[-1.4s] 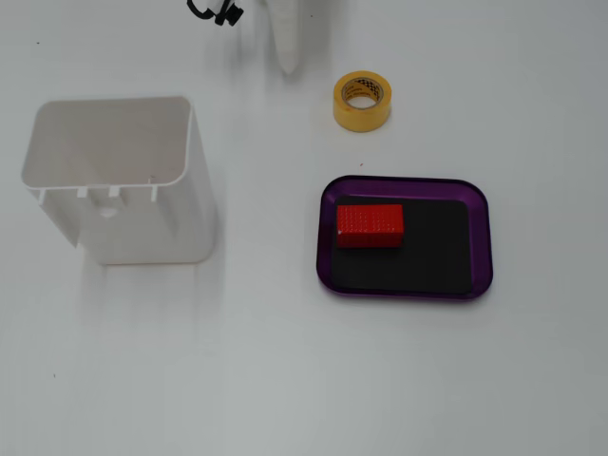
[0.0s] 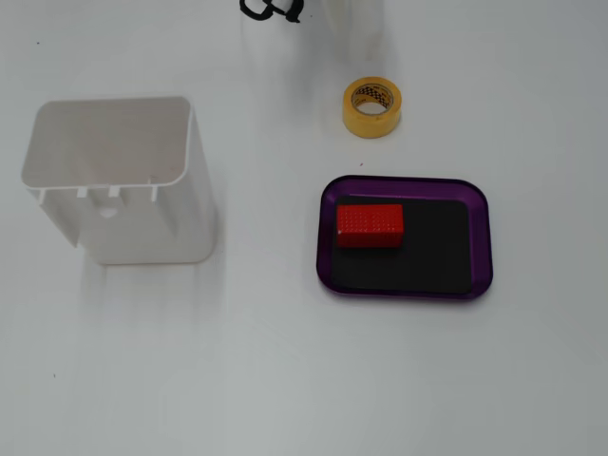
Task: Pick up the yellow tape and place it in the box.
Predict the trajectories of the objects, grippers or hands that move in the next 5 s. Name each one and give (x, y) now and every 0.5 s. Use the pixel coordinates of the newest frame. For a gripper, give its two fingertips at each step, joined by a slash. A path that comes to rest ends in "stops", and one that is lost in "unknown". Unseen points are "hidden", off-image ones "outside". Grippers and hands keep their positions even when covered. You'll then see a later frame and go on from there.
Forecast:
yellow tape roll: (371, 107) (371, 107) (368, 102) (419, 77) (478, 123) (480, 181) (456, 208) (447, 231) stops
white robot gripper: (369, 59)/(340, 40) (368, 84)/(343, 65) (362, 94)/(346, 77) (410, 72)/(394, 62) (467, 117)/(448, 107) (469, 174)/(452, 162) (446, 200)/(431, 188) (459, 211)/(431, 184) (417, 162)/(393, 138) (359, 97)/(346, 83) (300, 33)/(298, 28)

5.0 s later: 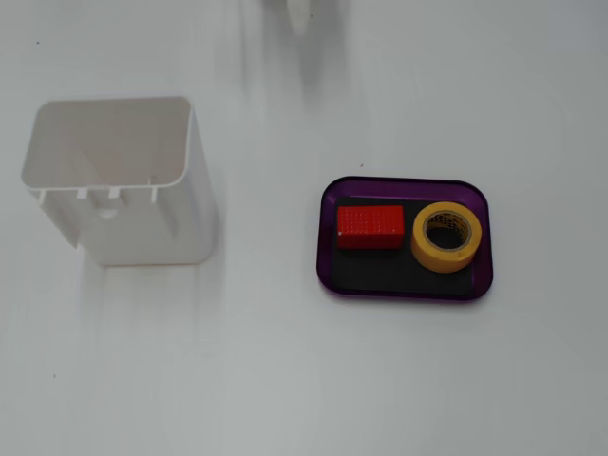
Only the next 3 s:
white robot gripper: (300, 33)/(298, 28) (302, 66)/(301, 61) stops

